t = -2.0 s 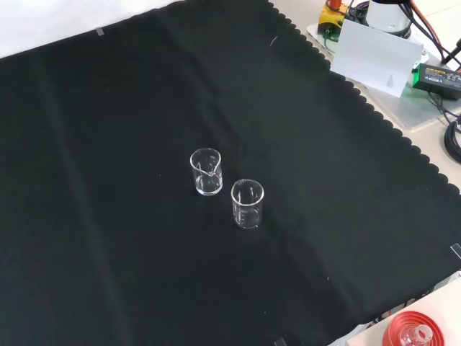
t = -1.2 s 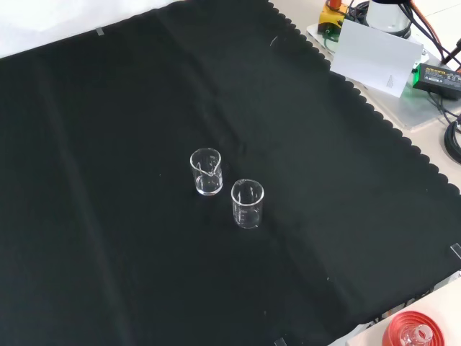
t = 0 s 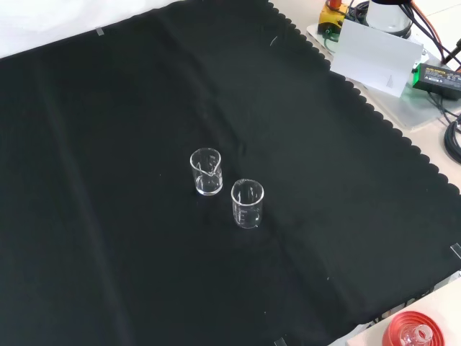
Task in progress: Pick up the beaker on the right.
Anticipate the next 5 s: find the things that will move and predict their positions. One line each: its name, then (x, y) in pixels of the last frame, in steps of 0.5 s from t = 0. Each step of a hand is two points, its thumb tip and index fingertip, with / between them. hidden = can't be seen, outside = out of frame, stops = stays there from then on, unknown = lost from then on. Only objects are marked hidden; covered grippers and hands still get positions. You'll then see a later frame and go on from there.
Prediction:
white and black robot hand: outside (227, 14)/(179, 8) (217, 39)/(169, 34) (208, 62)/(159, 58) (205, 86)/(152, 87) (201, 99)/(148, 105) (206, 110)/(151, 118) (209, 121)/(155, 131) (210, 130)/(159, 144) (210, 138)/(160, 152) (214, 143)/(163, 156)

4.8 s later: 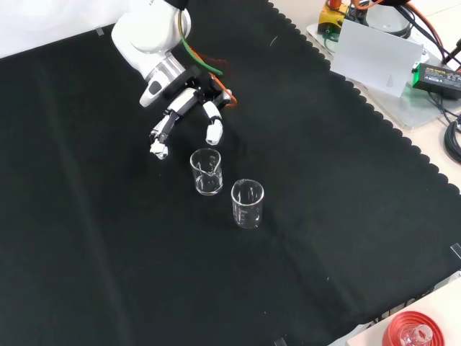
white and black robot hand: (212, 141)/(161, 154) (216, 145)/(166, 159) (222, 145)/(171, 159) (226, 148)/(175, 161) (227, 154)/(176, 168) (228, 158)/(177, 172) (229, 160)/(177, 174) (230, 162)/(178, 176) (231, 164)/(179, 178) (231, 166)/(181, 181) (230, 167)/(184, 182)

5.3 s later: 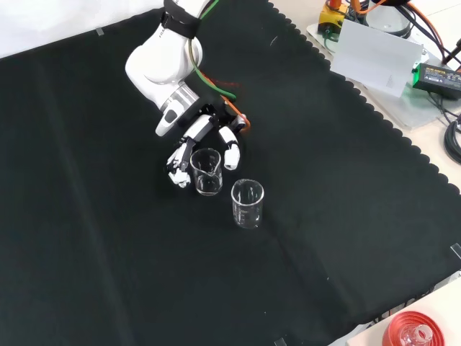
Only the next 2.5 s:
clear glass beaker: (207, 172) (207, 172) (212, 160) (212, 156) (211, 152) (211, 149)
white and black robot hand: (230, 167)/(184, 182) (230, 168)/(187, 182) (233, 166)/(200, 177) (232, 162)/(199, 172) (232, 159)/(198, 168) (232, 156)/(197, 164)

